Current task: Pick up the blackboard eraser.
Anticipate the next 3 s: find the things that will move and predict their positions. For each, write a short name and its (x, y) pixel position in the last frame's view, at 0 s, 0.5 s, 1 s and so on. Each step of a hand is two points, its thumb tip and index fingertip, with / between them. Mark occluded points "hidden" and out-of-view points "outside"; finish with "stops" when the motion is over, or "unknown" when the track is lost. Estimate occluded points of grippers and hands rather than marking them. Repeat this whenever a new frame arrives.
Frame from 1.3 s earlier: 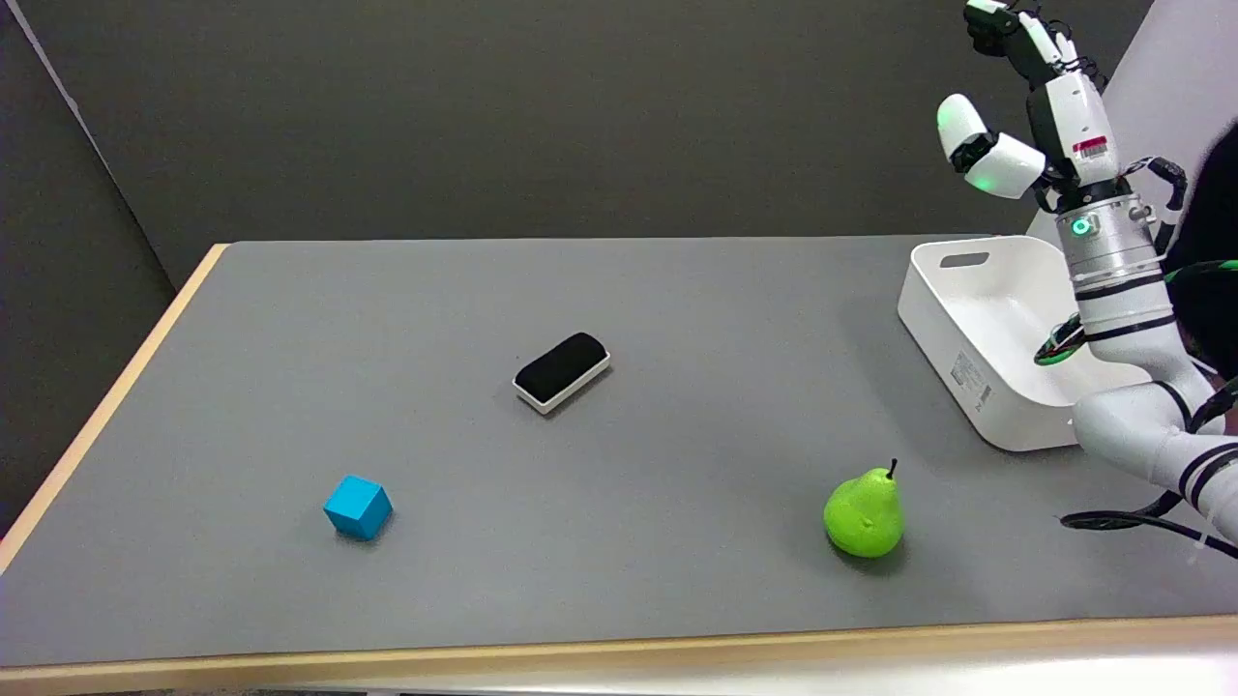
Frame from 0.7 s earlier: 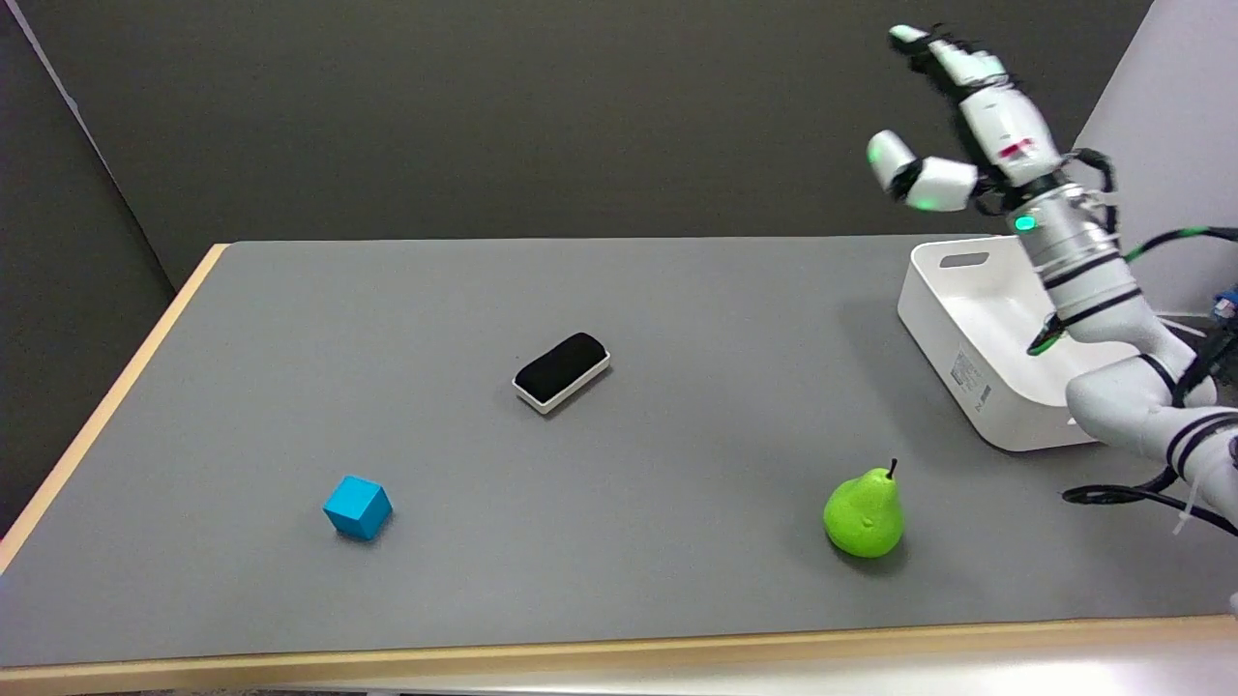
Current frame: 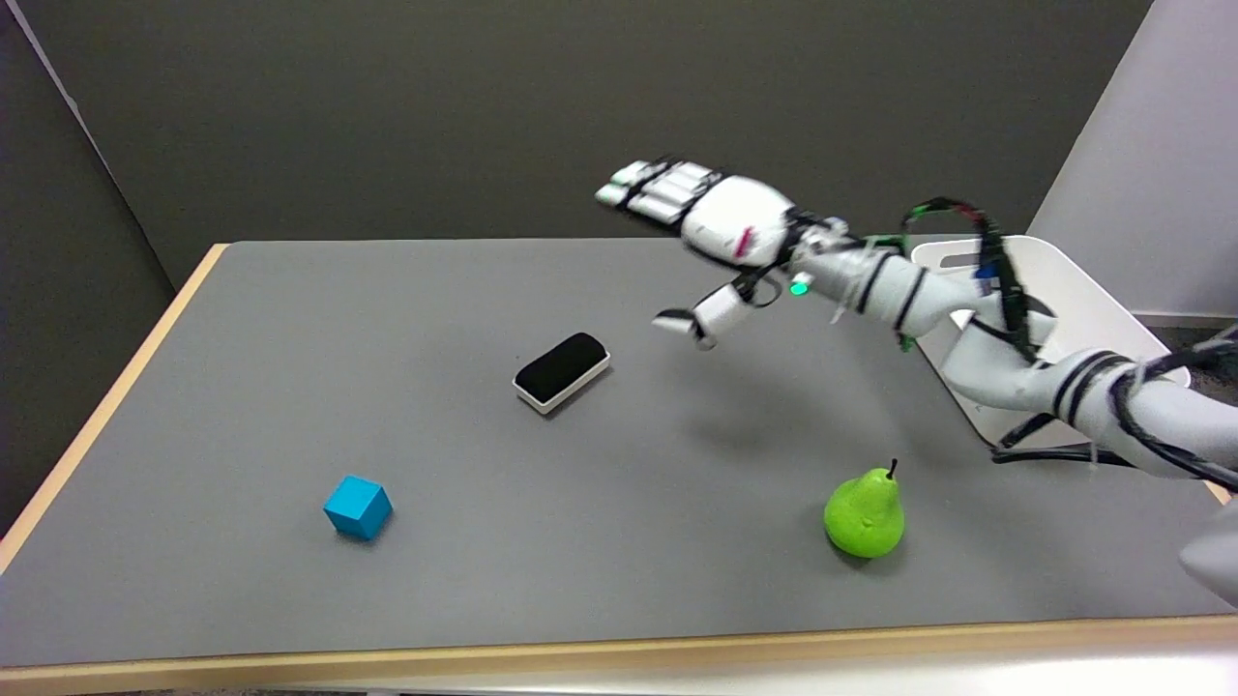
white five-fingered robot hand: (654, 321)/(598, 195) (609, 356)/(538, 254) (571, 386)/(490, 302) (567, 390)/(494, 308) (570, 395)/(505, 321) (573, 401)/(517, 334) (575, 404)/(524, 342)

